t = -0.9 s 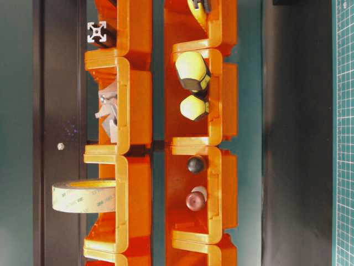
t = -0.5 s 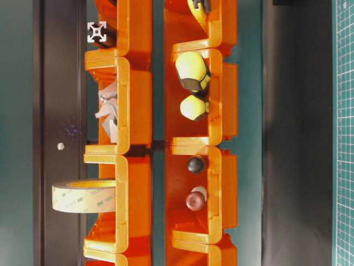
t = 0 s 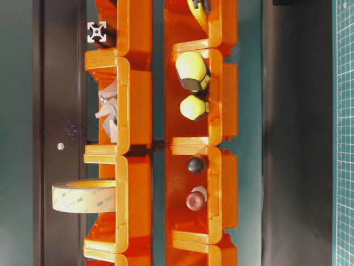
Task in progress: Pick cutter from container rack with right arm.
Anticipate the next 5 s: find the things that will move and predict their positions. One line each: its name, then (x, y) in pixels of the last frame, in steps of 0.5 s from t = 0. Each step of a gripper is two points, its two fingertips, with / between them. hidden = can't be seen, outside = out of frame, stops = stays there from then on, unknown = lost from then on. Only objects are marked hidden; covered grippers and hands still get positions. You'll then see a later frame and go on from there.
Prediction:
yellow utility cutter: (199, 8) (199, 8) (199, 8) (199, 8) (199, 8) (199, 8) (199, 8) (199, 8) (199, 8) (197, 8) (177, 5)

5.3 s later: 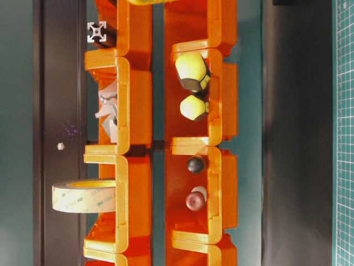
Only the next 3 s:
yellow utility cutter: (152, 1) (120, 8) (150, 41) (260, 94) hidden hidden hidden
black robot gripper: outside outside (105, 47)/(158, 36) (221, 96)/(261, 84) (306, 129)/(332, 115) (326, 133)/(341, 117) (346, 137)/(350, 118)

